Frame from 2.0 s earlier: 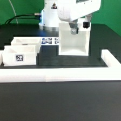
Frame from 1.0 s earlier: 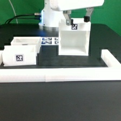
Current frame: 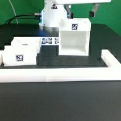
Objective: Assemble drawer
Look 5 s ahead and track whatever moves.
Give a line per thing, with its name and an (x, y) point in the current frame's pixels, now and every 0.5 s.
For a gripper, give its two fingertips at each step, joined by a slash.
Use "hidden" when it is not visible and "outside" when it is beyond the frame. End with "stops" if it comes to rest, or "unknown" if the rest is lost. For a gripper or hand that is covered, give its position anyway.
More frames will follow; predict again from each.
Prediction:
white drawer housing: (74, 37) (74, 37) (74, 37) (74, 37) (74, 37) (76, 37) (76, 37) (78, 43) (81, 47) (83, 49) (82, 48)
gripper: (73, 18)/(90, 17) (77, 20)/(95, 20) (78, 21)/(96, 20) (80, 23)/(97, 23) (84, 24)/(94, 23) (88, 24)/(89, 24) (88, 24)/(89, 24) (90, 28)/(91, 28) (95, 31)/(96, 31) (98, 33)/(99, 32) (99, 32)/(100, 32)

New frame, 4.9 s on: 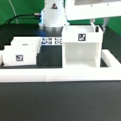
white drawer housing: (82, 48) (81, 46) (85, 45) (90, 44) (92, 44) (92, 46) (95, 48) (97, 50) (99, 50) (98, 50) (97, 49)
gripper: (99, 32)/(100, 32) (101, 32)/(102, 32) (104, 34)/(105, 34) (105, 34)/(105, 34) (105, 35)/(105, 35) (105, 36)/(106, 36) (109, 39)/(109, 39) (114, 41)/(115, 42) (116, 41)/(117, 42) (113, 39)/(120, 44) (103, 32)/(116, 35)

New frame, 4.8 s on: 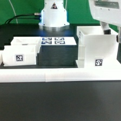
white drawer housing: (98, 49) (96, 48) stops
gripper: (109, 36)/(120, 41) (98, 25)/(112, 27) (94, 25)/(113, 25) (83, 24)/(105, 22) (65, 23)/(87, 21) (47, 27)/(69, 25) (39, 31)/(60, 28) (33, 38)/(53, 36) (28, 41)/(48, 38) (24, 47)/(43, 44) (24, 54)/(43, 52)

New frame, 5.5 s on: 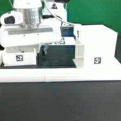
white drawer with knob: (20, 55) (21, 55) (22, 54) (26, 51) (27, 51) (32, 54) (36, 56) (42, 57) (45, 57) (47, 57) (49, 57)
gripper: (24, 57)/(42, 55) (30, 56)/(35, 55) (32, 56)/(34, 56) (40, 51)/(42, 51) (40, 50)/(41, 50) (41, 51)/(42, 51) (41, 52)/(42, 52) (42, 53)/(43, 53) (42, 54)/(42, 53) (43, 54)/(43, 53) (50, 54)/(50, 53)

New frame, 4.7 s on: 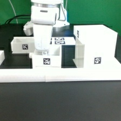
white drawer with knob: (47, 57) (51, 57) (57, 59) (58, 60) (60, 60) (62, 60) (64, 60) (67, 60) stops
gripper: (45, 54)/(46, 53) (49, 54)/(49, 54) (53, 55)/(53, 55) (55, 56)/(55, 56) (55, 57)/(55, 56) (57, 56)/(57, 56) (59, 56)/(58, 56) (60, 57)/(60, 56) stops

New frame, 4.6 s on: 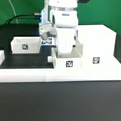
gripper: (59, 57)/(59, 56) (60, 57)/(60, 56) (60, 57)/(60, 57) (60, 57)/(60, 57) (63, 57)/(63, 56) stops

